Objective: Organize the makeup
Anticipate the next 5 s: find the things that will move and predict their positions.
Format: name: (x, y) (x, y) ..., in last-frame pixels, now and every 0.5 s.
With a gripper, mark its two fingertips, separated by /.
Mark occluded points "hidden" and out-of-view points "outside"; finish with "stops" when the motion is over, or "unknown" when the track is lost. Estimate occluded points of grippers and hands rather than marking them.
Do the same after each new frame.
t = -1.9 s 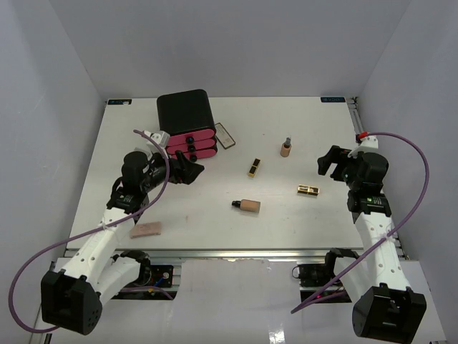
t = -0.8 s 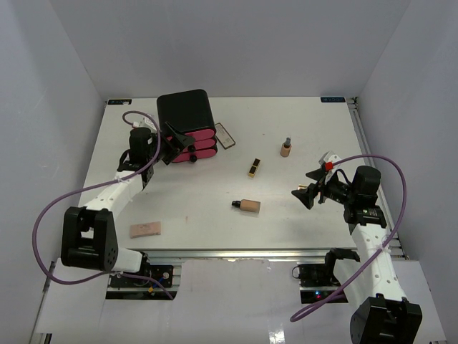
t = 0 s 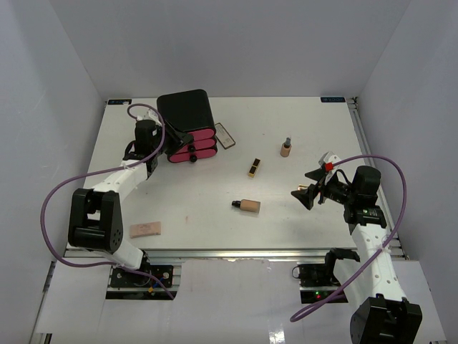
pink top drawer with black knob: (189, 134) (190, 141) (190, 144) (190, 148) (191, 150) stops
beige foundation bottle with black cap: (247, 206) (247, 206) (247, 206) (247, 206) (247, 206) (247, 206) (247, 206) (233, 191) (195, 147) (188, 148) (190, 159)
robot's left gripper: (186, 141)/(192, 136) (188, 152)/(193, 148) (188, 166)/(192, 162) (186, 170)/(198, 161) (178, 167)/(193, 165) (161, 162)/(180, 163) (153, 163)/(174, 163) (151, 164)/(172, 164) (148, 163)/(169, 163) stops
robot's right gripper: (291, 191)/(305, 174) (291, 191)/(304, 174) (291, 192)/(304, 174) (289, 196)/(300, 177) (277, 209)/(282, 186) (251, 220)/(253, 199) (248, 214)/(251, 199) (243, 208)/(244, 200) (198, 145)/(198, 135) (191, 157)/(192, 148) (190, 163)/(192, 148)

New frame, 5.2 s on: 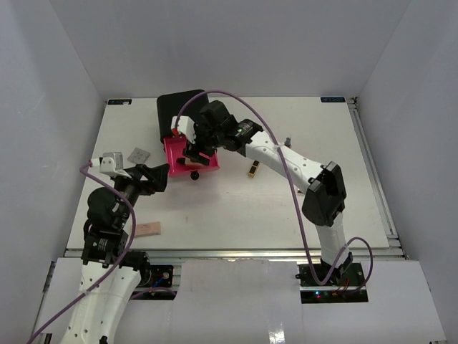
slim tan BB cream bottle: (286, 148) (286, 148) (286, 148) (286, 148) (286, 148) (285, 149) (279, 148) (253, 144) (218, 145) hidden hidden
robot's left gripper: (146, 164)/(167, 163) (150, 165)/(171, 165) (152, 165)/(173, 166) (152, 165)/(173, 166) (153, 165)/(173, 166) (153, 165)/(173, 166) (153, 165)/(173, 166) (153, 165)/(173, 166) (149, 165)/(170, 165) (128, 170)/(150, 163) (121, 172)/(143, 163)
robot's right gripper: (191, 160)/(194, 141) (264, 152)/(278, 137) (281, 154)/(298, 142) (281, 151)/(296, 143) (280, 152)/(292, 145) (282, 152)/(288, 148) (281, 151)/(288, 146) (245, 153)/(248, 143) (205, 151)/(207, 140) (199, 153)/(199, 143) (197, 156)/(195, 146)

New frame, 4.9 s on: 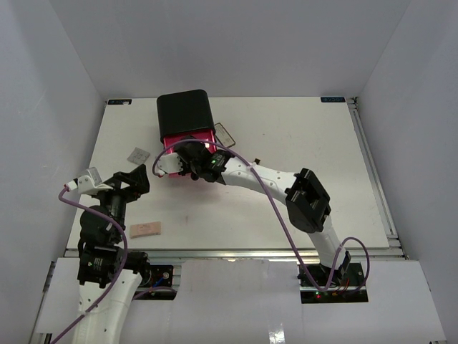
robot's left gripper: (121, 172)/(143, 164) (121, 172)/(143, 163) (126, 169)/(148, 163) (180, 174)/(183, 174) (189, 202)/(189, 201) (190, 190)/(191, 188) (188, 174)/(192, 167) (183, 164)/(186, 159) (190, 186)/(191, 185) (194, 187)/(196, 184) (193, 178)/(195, 173)
robot's right gripper: (197, 156)/(196, 146) (195, 158)/(192, 141) (189, 159)/(189, 140) (245, 169)/(246, 166) (268, 171)/(268, 170) (270, 169)/(270, 168) stops

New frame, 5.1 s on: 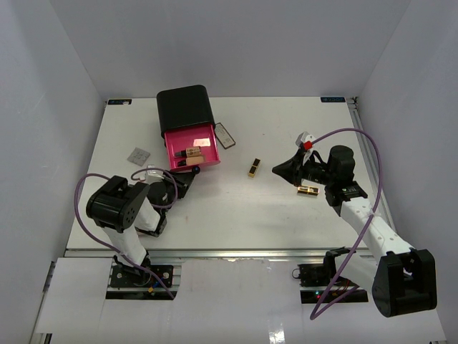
pink top drawer with black knob: (192, 148) (193, 144) (193, 139) (192, 136) (192, 136) (192, 136) (192, 135) (192, 131) (192, 127) stops
beige foundation bottle with black cap: (192, 161) (193, 156) (192, 148) (190, 142) (190, 142) (190, 143) (190, 141) (190, 135) (190, 132) hidden hidden
slim tan BB cream bottle: (188, 152) (190, 147) (189, 140) (188, 135) (188, 135) (188, 135) (187, 134) (187, 130) (186, 127) hidden hidden
robot's left gripper: (192, 177)/(195, 172) (192, 171)/(195, 165) (191, 154)/(194, 149) (186, 137)/(189, 132) (184, 127)/(188, 123) (186, 152)/(190, 148) (196, 177)/(197, 176) (197, 151)/(199, 150) (191, 141)/(193, 139) (186, 135)/(188, 132) (185, 134)/(187, 131)

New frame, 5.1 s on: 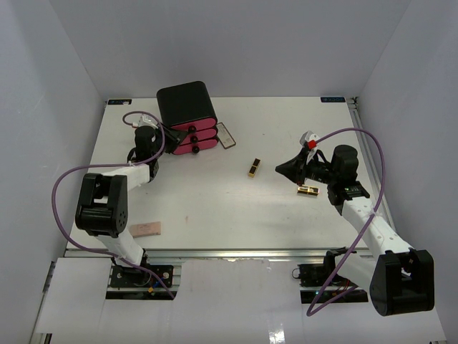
robot's left gripper: (185, 135)/(187, 132) (190, 143)/(194, 138) (192, 143)/(197, 138) (193, 141)/(196, 138) (191, 148)/(193, 145) (188, 143)/(192, 136) (189, 141)/(193, 133) (189, 138)/(192, 133) (191, 140)/(194, 134) stops

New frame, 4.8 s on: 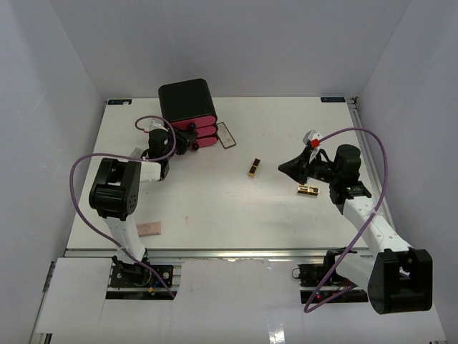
pink middle drawer with black knob: (192, 131) (192, 137) (194, 142) stops
robot's left gripper: (193, 138)/(196, 133) (194, 149)/(197, 145) (195, 160)/(200, 152) (189, 159)/(198, 152) (179, 157)/(195, 162) (168, 161)/(187, 168) (165, 160)/(185, 167) (161, 160)/(182, 166) stops
robot's right gripper: (278, 167)/(279, 166) (278, 167)/(279, 166) (278, 167)/(279, 166) (276, 190)/(281, 170) (299, 194)/(300, 172) (309, 198)/(309, 180) (307, 194)/(308, 187) (273, 178)/(272, 167) (305, 188)/(306, 172) (304, 194)/(304, 187) (275, 178)/(274, 172)

